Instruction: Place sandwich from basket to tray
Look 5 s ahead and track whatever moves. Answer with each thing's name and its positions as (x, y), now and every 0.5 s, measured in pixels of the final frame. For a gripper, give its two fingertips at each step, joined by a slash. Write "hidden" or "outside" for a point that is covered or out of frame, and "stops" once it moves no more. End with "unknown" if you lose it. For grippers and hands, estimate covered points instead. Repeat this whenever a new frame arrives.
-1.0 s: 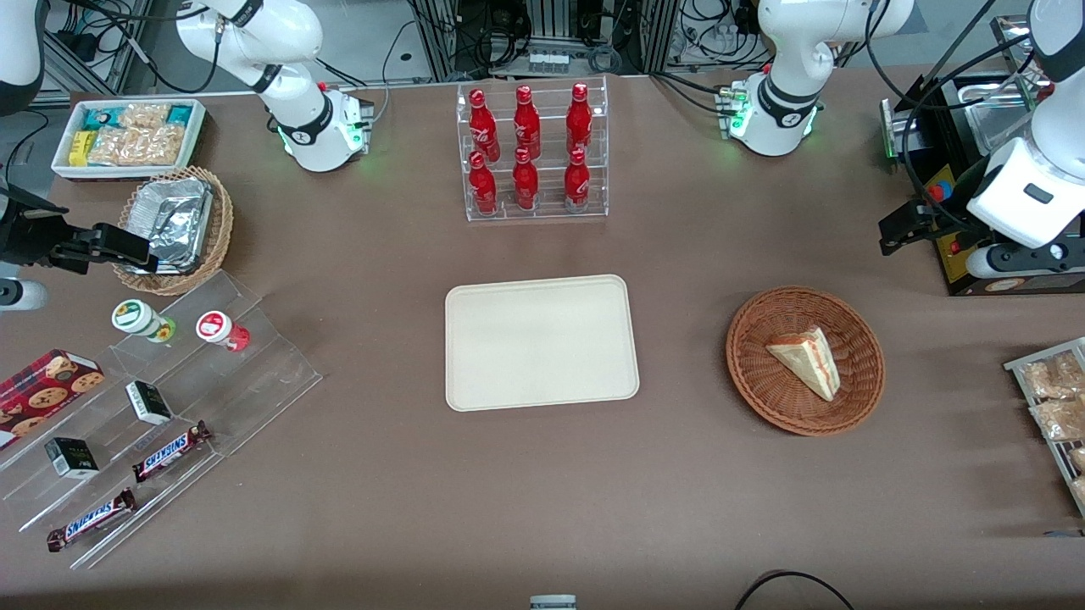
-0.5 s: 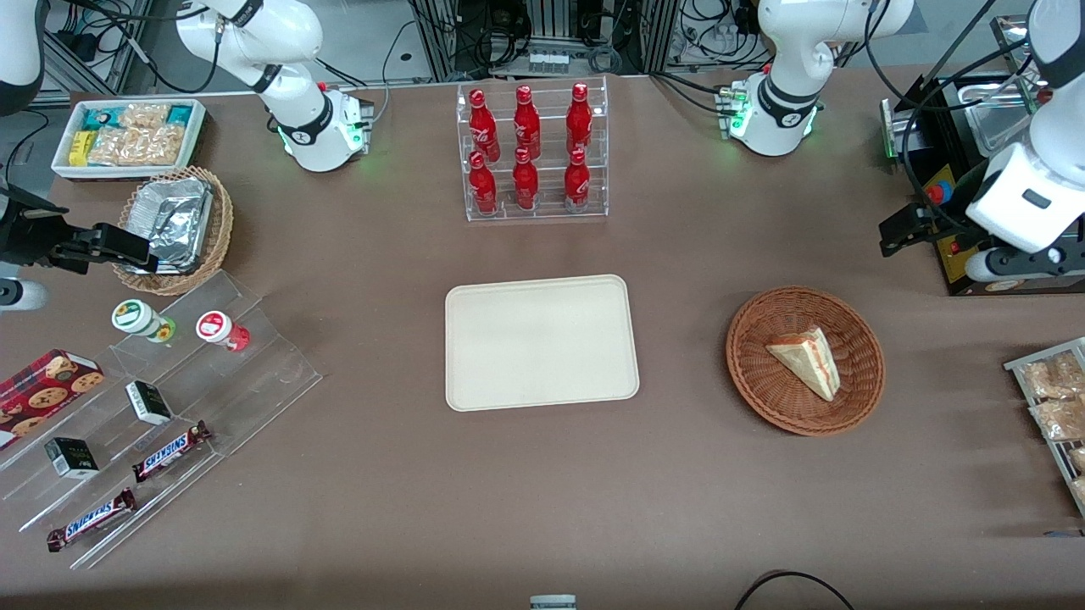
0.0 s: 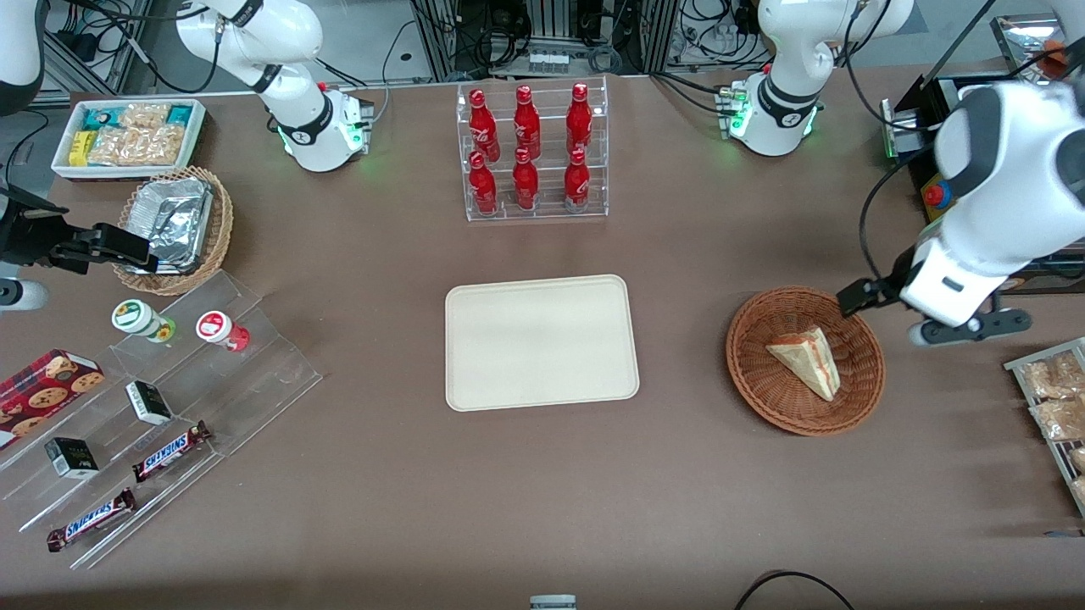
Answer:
triangular sandwich: (809, 361) (809, 361) (809, 361) (809, 361) (811, 362) (782, 362) (696, 357) (610, 351) (552, 347) (547, 345) (541, 343)
gripper: (847, 310)/(905, 302) (813, 343)/(858, 323) (801, 357)/(840, 334) (794, 360)/(832, 337) (801, 356)/(819, 345) (820, 350)/(830, 344) (709, 320)/(718, 318) (592, 310)/(601, 309) (537, 325)/(545, 324) stops

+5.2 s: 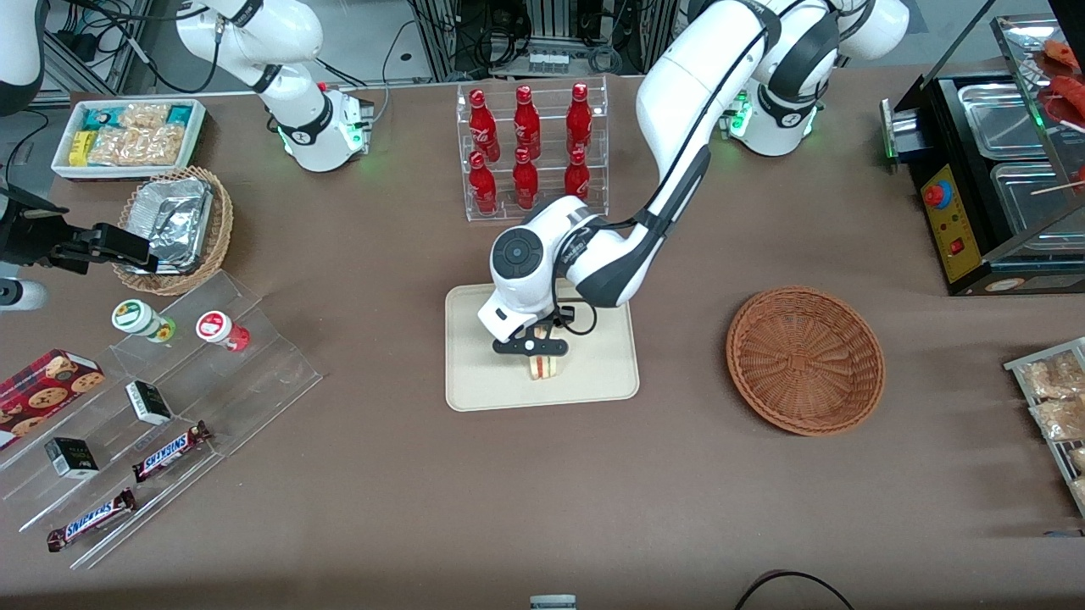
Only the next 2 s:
gripper: (535, 327)/(547, 328) (520, 330)/(567, 328) (626, 312)/(684, 297) (761, 270)/(823, 254) (866, 245)/(934, 234)

